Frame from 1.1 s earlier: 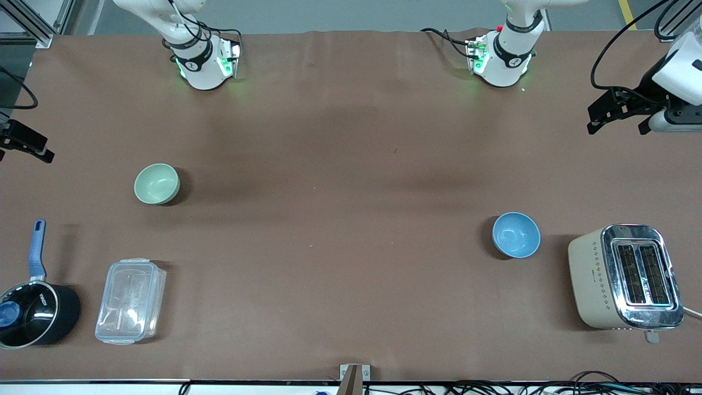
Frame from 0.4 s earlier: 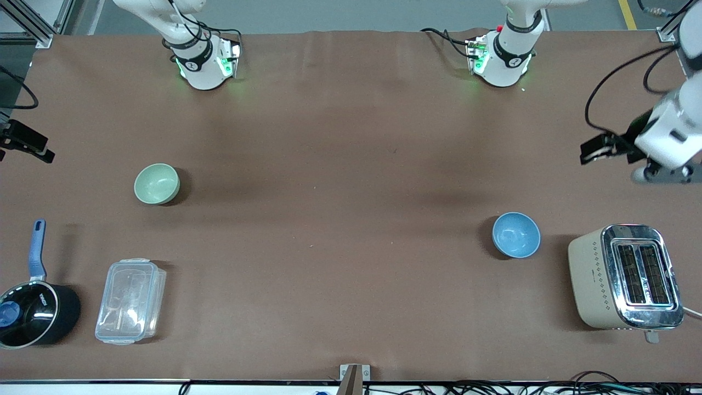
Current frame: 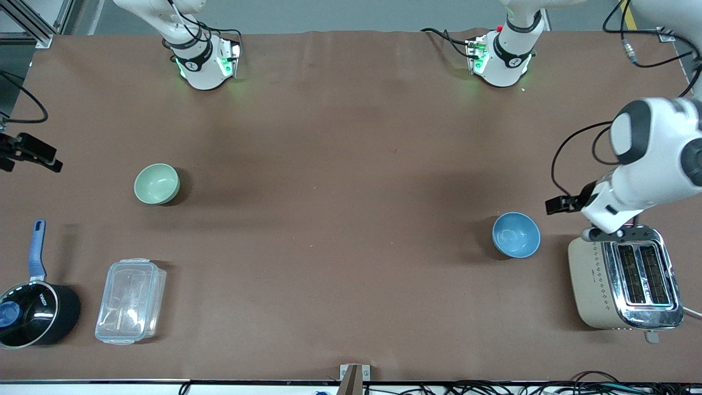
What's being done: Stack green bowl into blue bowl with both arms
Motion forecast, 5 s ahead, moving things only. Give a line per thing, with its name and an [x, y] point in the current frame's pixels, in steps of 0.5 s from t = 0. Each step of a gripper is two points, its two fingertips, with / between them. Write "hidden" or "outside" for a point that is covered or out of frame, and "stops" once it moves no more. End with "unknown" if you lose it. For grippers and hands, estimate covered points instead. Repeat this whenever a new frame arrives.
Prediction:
green bowl: [157, 184] [157, 184] [157, 184] [157, 184] [158, 183] [158, 183] [160, 184] [142, 181] [118, 177] [143, 179] [241, 192]
blue bowl: [516, 235] [516, 235] [515, 235] [498, 228] [444, 218] [371, 201] [345, 193] [339, 190] stops
robot's left gripper: [550, 211]/[585, 210] [526, 229]/[555, 228] [525, 229]/[538, 229] [531, 232]/[533, 232] [457, 217]/[459, 217] [391, 197]/[393, 196] [364, 188]/[365, 188] [357, 185]/[359, 184] [348, 190]/[361, 186] [412, 218]/[447, 210] [508, 214]/[551, 203]
robot's right gripper: [15, 168]/[59, 168] [38, 192]/[75, 192] [89, 195]/[119, 195] [114, 200]/[142, 199] [125, 195]/[152, 194] [133, 190]/[152, 190] [142, 185]/[143, 185] [121, 183]/[122, 183] [77, 181]/[79, 180] [111, 182]/[112, 182] [226, 192]/[227, 193]

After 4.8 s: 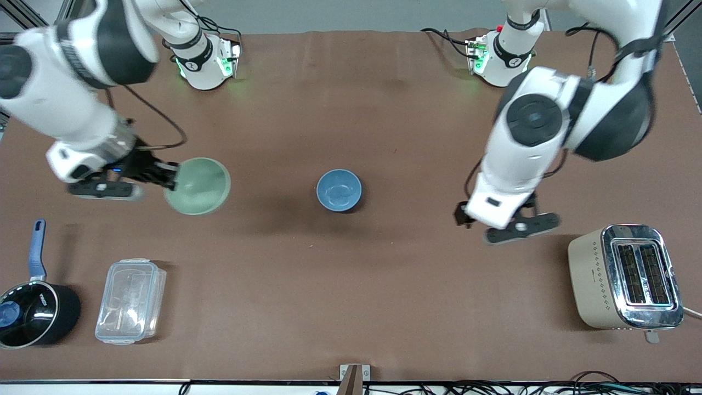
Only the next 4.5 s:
green bowl: [197, 185] [300, 202] [328, 195] [335, 189] stops
robot's left gripper: [470, 224]/[509, 214] [535, 186]/[583, 177] [579, 156]/[628, 152] [584, 142]/[634, 143] [588, 140]/[636, 140] [588, 140]/[636, 140] [587, 141]/[635, 140] [586, 141]/[634, 140] [584, 141]/[632, 140] [581, 142]/[629, 141]
robot's right gripper: [174, 187]/[175, 187] [276, 199]/[278, 199] [308, 192]/[309, 192] [313, 185]/[314, 186] [316, 186]/[317, 186] [315, 186]/[317, 186] [318, 184]/[322, 184] [302, 185]/[327, 189] [235, 188]/[267, 197] [161, 200]/[197, 209]

